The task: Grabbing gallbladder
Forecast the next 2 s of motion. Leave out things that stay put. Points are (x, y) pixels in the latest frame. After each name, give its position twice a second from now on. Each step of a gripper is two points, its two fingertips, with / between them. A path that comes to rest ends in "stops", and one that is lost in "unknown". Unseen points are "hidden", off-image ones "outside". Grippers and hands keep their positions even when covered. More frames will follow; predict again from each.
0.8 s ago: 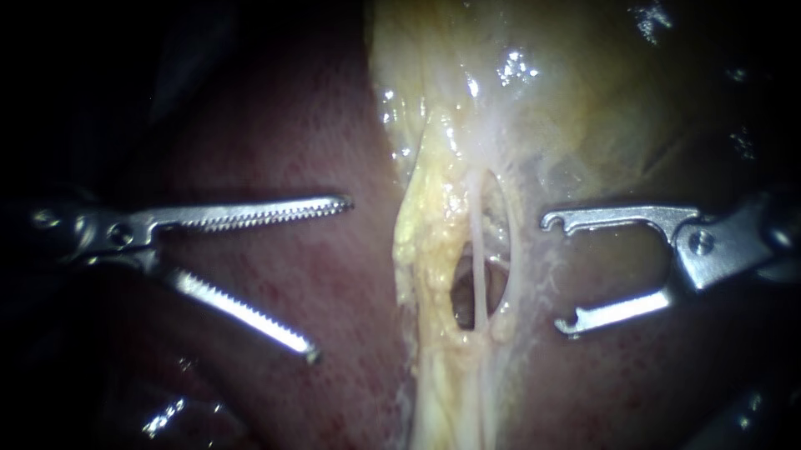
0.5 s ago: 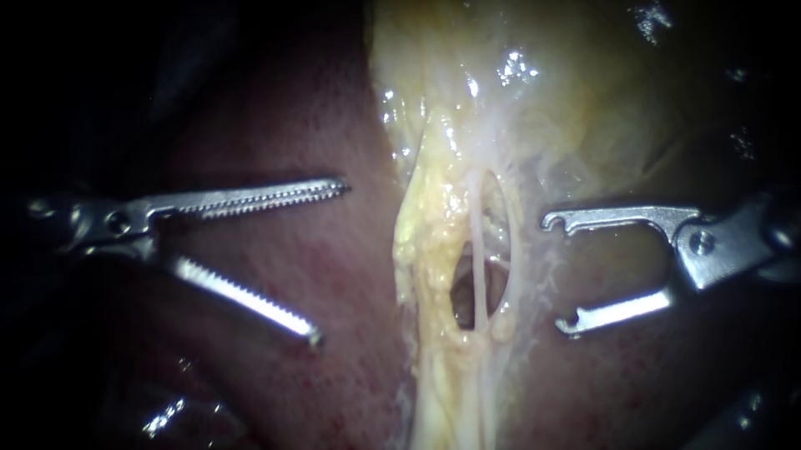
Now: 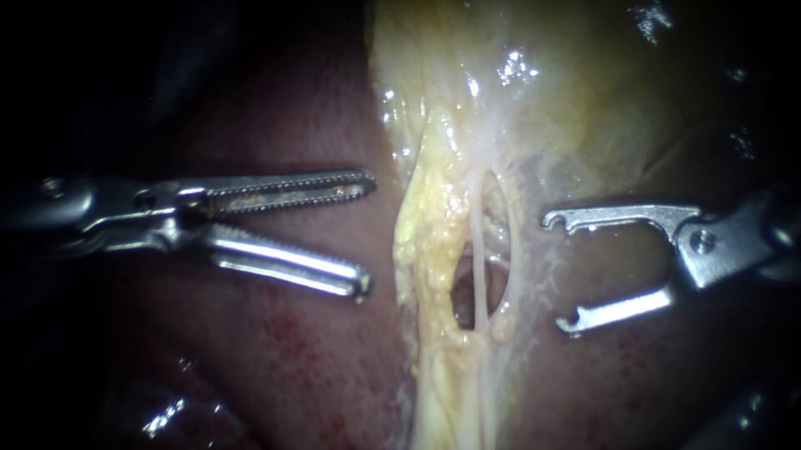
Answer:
left gripper: (374, 183)/(368, 286) (412, 169)/(417, 233) (417, 175)/(418, 224) (422, 181)/(419, 215) (425, 186)/(419, 207)

